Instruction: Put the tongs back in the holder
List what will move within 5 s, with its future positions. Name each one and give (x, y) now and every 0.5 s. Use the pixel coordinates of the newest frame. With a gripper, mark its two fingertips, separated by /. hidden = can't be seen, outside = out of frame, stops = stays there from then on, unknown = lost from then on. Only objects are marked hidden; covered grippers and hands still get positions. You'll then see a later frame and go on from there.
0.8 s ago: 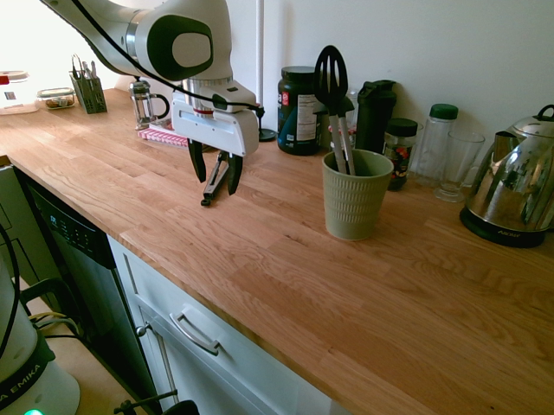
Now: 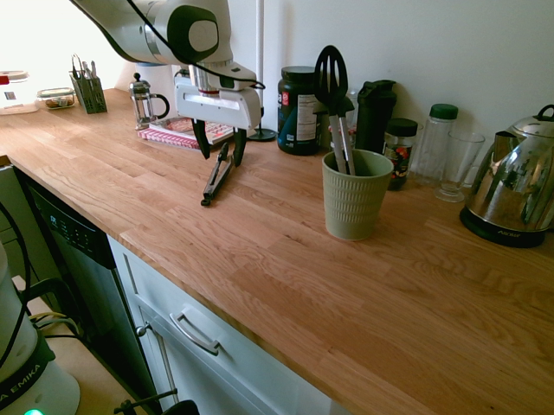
black-tipped metal tongs: (220, 172) (220, 172) (221, 172) (222, 172) (222, 172) (222, 172) (220, 172) (224, 160) (233, 142) (242, 124) (249, 102)
gripper: (237, 161)/(210, 154) (234, 146)/(206, 142) (232, 151)/(204, 148) (233, 158)/(205, 155) (233, 159)/(209, 156) (228, 161)/(215, 159) (223, 160)/(221, 160) (226, 154)/(226, 154) (235, 123)/(235, 123) (241, 103)/(241, 103) (246, 87)/(246, 87)

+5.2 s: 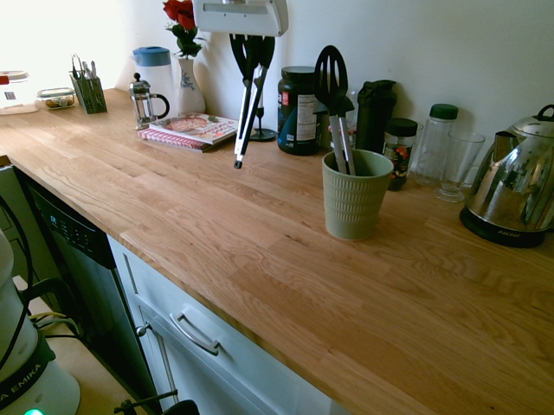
black-tipped metal tongs: (252, 93) (265, 49) (294, 7) (328, 0) (357, 3) (380, 51) (402, 83) (394, 123) (392, 129) (389, 134) (387, 138)
gripper: (249, 76)/(249, 76) (259, 21)/(259, 21) outside outside outside (380, 19)/(380, 19) (398, 65)/(398, 65) (396, 101)/(396, 101) (392, 117)/(392, 117) (387, 128)/(382, 126) (381, 93)/(364, 88)

